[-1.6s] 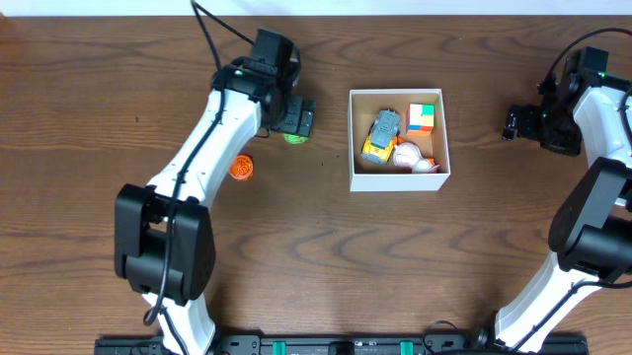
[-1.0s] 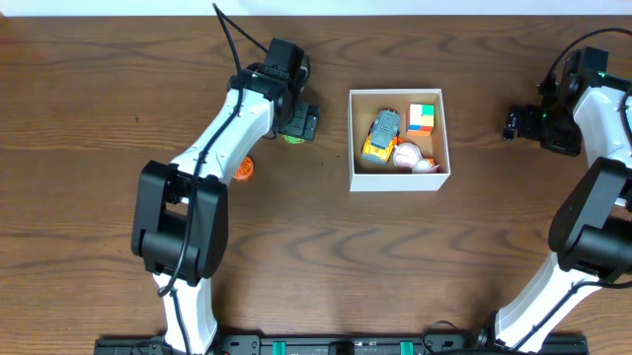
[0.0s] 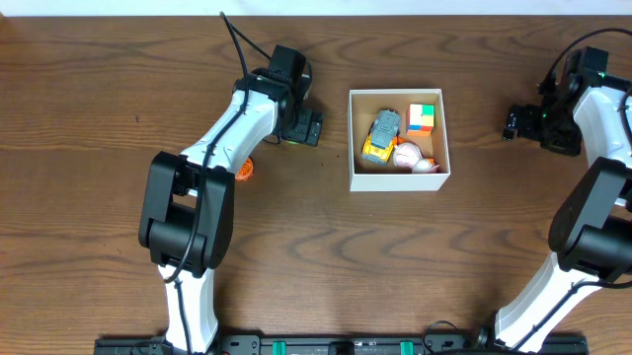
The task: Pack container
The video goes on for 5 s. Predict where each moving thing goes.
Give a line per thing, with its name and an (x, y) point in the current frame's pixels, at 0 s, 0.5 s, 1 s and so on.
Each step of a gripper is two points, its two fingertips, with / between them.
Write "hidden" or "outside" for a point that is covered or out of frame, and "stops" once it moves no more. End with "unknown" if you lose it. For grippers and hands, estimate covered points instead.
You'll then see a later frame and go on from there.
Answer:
green patterned ball: (295, 132) hidden hidden (295, 133) (293, 137) (303, 140) (374, 123) (398, 132) (392, 138) (394, 147) (404, 158)
robot's left gripper: (273, 125)/(313, 135) (272, 128)/(312, 139) (275, 123)/(313, 137) (280, 122)/(313, 134) (285, 130)/(305, 138) (282, 123)/(302, 130) (361, 112)/(381, 128) (386, 131)/(406, 149) (370, 125)/(394, 145) (355, 116)/(386, 139) (355, 116)/(386, 140)

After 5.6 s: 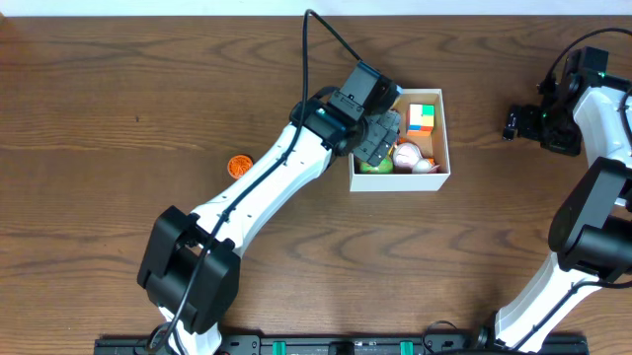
robot's left gripper: (343, 113)/(381, 140) (225, 101)/(276, 103) (211, 133)/(259, 128) (222, 156)/(267, 152) (210, 165)/(254, 157) (215, 171)/(258, 163) (218, 165)/(260, 157) (219, 163)/(261, 155) (220, 166)/(262, 159) (222, 174)/(264, 166) (229, 170)/(257, 165)

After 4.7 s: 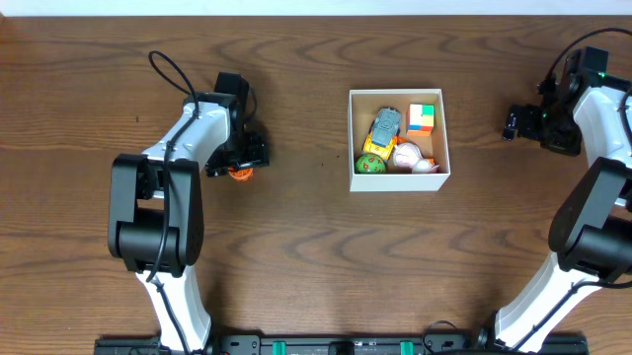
orange round lattice toy: (240, 167) (242, 168) (246, 147) (257, 120) hidden hidden hidden (362, 121) stops
robot's left gripper: (226, 171)/(259, 165) (231, 170)/(255, 166) (226, 173)/(250, 170) (257, 114)/(282, 115) (342, 84)/(368, 92) (351, 82)/(376, 90) (352, 83)/(382, 92) (347, 82)/(384, 93) (237, 72)/(292, 75) (234, 142)/(285, 148) (230, 195)/(279, 200)

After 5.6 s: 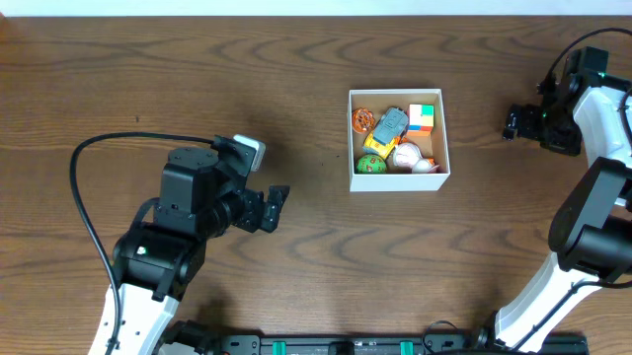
robot's left gripper: (240, 170)/(287, 190) (202, 174)/(253, 190) (183, 174)/(240, 191) (173, 180)/(235, 198) (194, 188)/(246, 206) (182, 195)/(234, 202) (167, 201)/(220, 199) (172, 205)/(223, 203) stops
robot's right gripper: (505, 136)/(550, 147) (505, 135)/(550, 147) (505, 136)/(550, 147) (505, 136)/(550, 147) (505, 136)/(550, 147) (505, 136)/(550, 147) (505, 136)/(550, 147) (505, 136)/(550, 147) (505, 136)/(550, 147) (500, 122)/(547, 131) (449, 91)/(509, 80)

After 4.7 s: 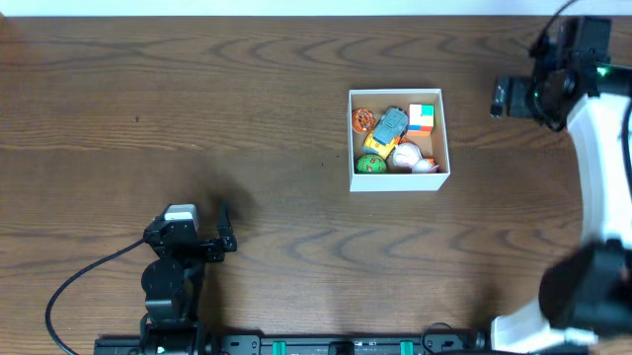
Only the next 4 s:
robot's right gripper: (489, 94)/(542, 98) (459, 100)/(524, 89) (477, 128)/(540, 120) (456, 177)/(512, 167) (453, 191)/(508, 180) (447, 202)/(500, 192) stops

